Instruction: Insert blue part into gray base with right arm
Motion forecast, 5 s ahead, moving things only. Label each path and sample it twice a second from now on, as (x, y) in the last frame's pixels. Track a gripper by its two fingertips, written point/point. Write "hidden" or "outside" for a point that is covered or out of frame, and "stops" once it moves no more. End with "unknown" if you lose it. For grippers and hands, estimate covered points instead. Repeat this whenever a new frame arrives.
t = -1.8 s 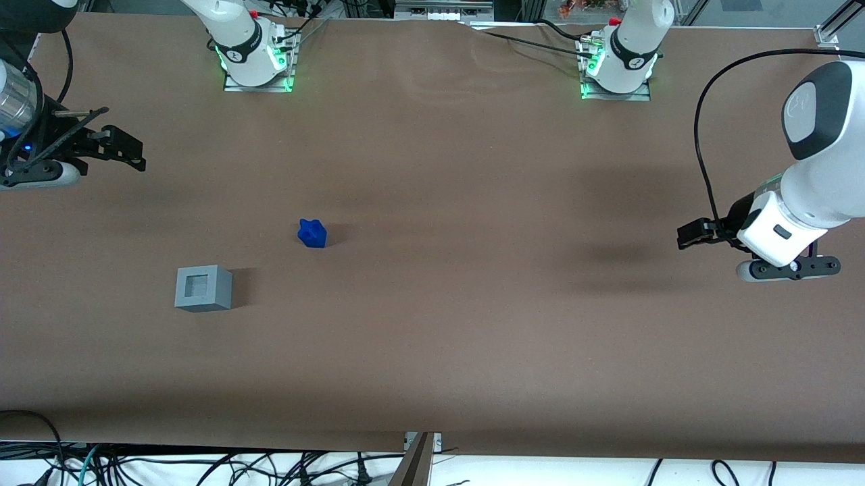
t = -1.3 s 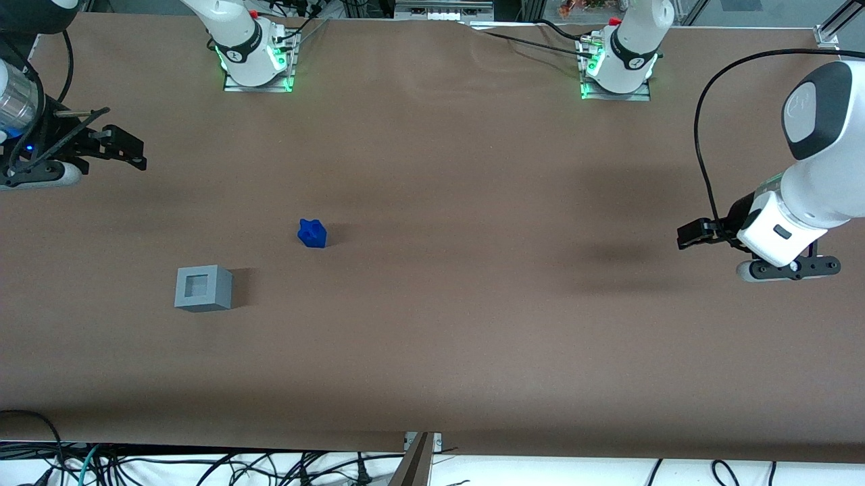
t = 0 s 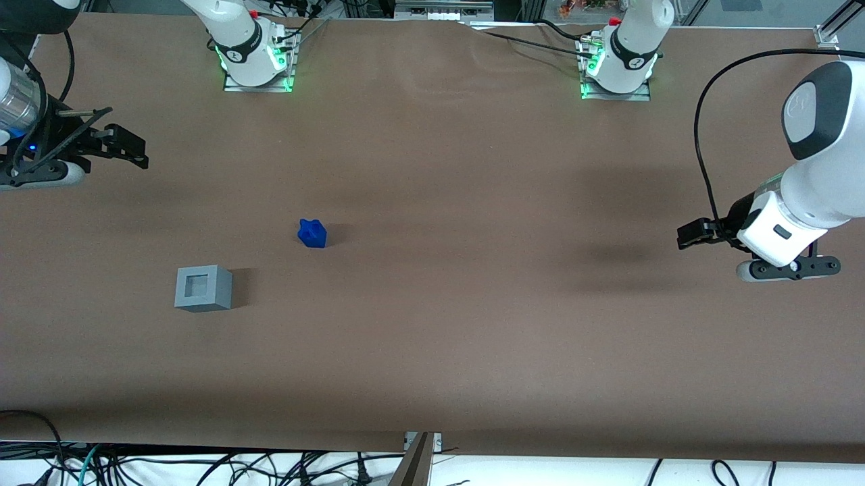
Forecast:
blue part: (312, 234) (312, 234) (312, 234) (312, 234) (312, 234) (311, 235) (306, 239) (254, 256) (201, 275) (191, 281) (192, 281)
gripper: (91, 169)/(143, 164) (98, 168)/(149, 163) (218, 200)/(263, 194) (274, 228)/(311, 230) (286, 232)/(322, 234) (297, 232)/(326, 233) (301, 238)/(320, 239) (233, 256)/(256, 255) (181, 275)/(203, 271) (176, 282)/(198, 278) (177, 283)/(198, 278)

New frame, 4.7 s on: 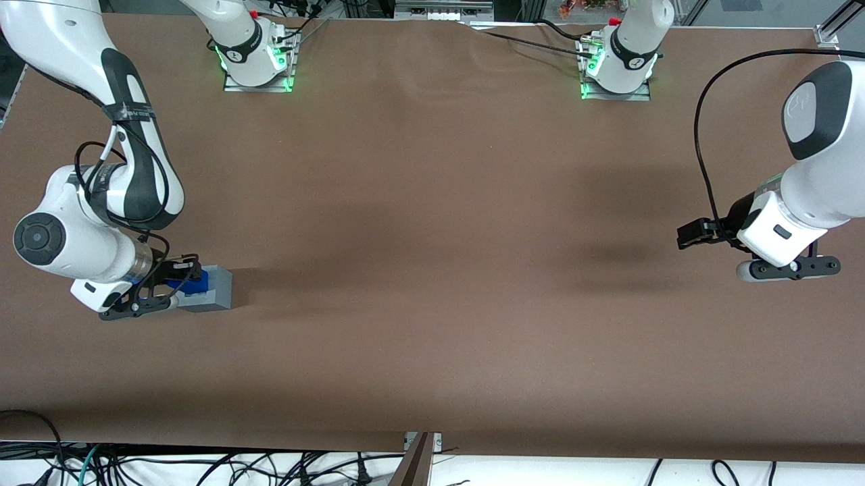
gripper: (177, 282)/(198, 278) (176, 283)/(197, 279) (174, 283)/(195, 279) (174, 283)/(195, 279) (174, 283)/(195, 280) (175, 284)/(196, 281) (180, 287)/(201, 284) (180, 287)/(201, 284) (168, 292)/(207, 286) (125, 243)/(170, 236) (83, 189)/(132, 183)

